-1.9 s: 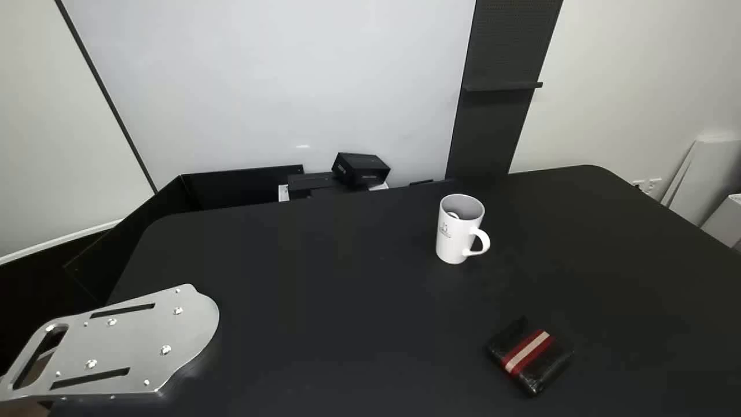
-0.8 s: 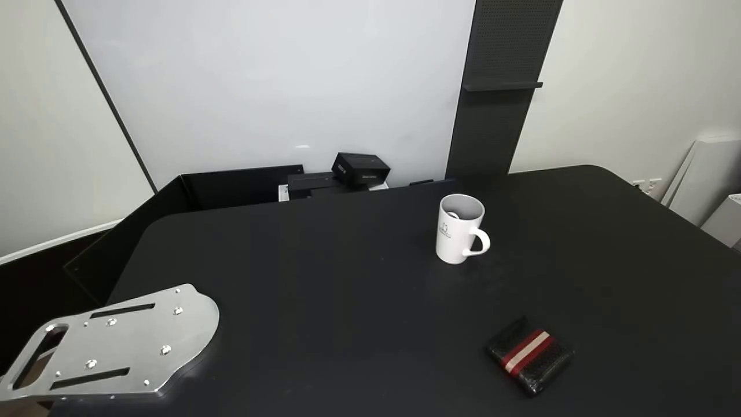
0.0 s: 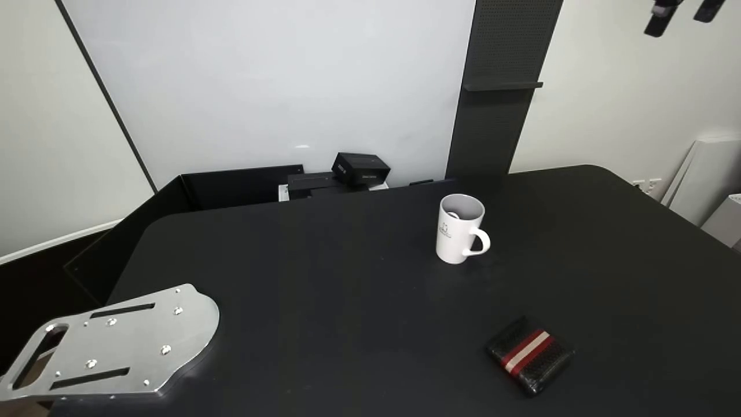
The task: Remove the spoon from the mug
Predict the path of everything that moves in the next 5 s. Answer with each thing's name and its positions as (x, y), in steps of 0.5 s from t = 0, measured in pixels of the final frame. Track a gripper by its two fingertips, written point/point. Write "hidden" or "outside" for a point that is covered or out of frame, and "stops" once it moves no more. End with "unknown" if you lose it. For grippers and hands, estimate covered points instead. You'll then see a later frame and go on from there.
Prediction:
gripper: (694, 20)/(649, 35) (591, 23)/(560, 53) (534, 40)/(510, 75) (528, 64)/(505, 101) (523, 96)/(501, 133) (523, 98)/(501, 134) (507, 106)/(487, 142) (475, 130)/(457, 166) (465, 150)/(449, 187) (463, 168)/(447, 204) (461, 178)/(445, 213)

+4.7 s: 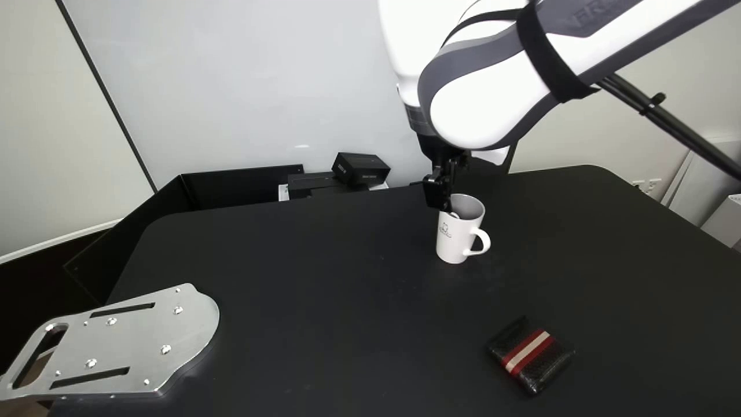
white plastic spoon: (452, 233) (452, 233) (452, 233) (452, 233) (452, 233) (453, 232) (452, 225) (454, 197) (470, 155) (506, 138) (558, 170)
gripper: (461, 172)/(446, 208) (462, 180)/(446, 216) (464, 186)/(447, 221) (464, 190)/(447, 225) (462, 200)/(451, 224) (458, 211)/(455, 217) (458, 205)/(457, 207) (461, 173)/(460, 174) (483, 122)/(482, 123) (516, 94)/(515, 96) (567, 135)/(567, 136)

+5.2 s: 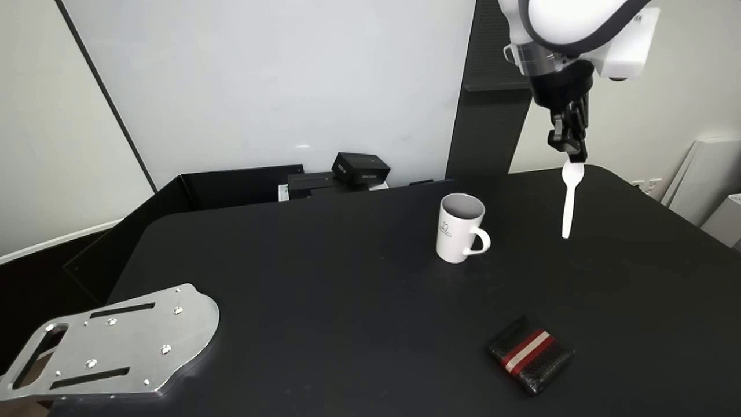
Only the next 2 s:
white plastic spoon: (571, 193) (565, 240) (558, 261) (551, 280) (545, 294)
gripper: (577, 160)/(577, 161) (569, 208)/(569, 209) (557, 236)/(557, 237) (552, 242)/(552, 246) (519, 187)/(519, 204)

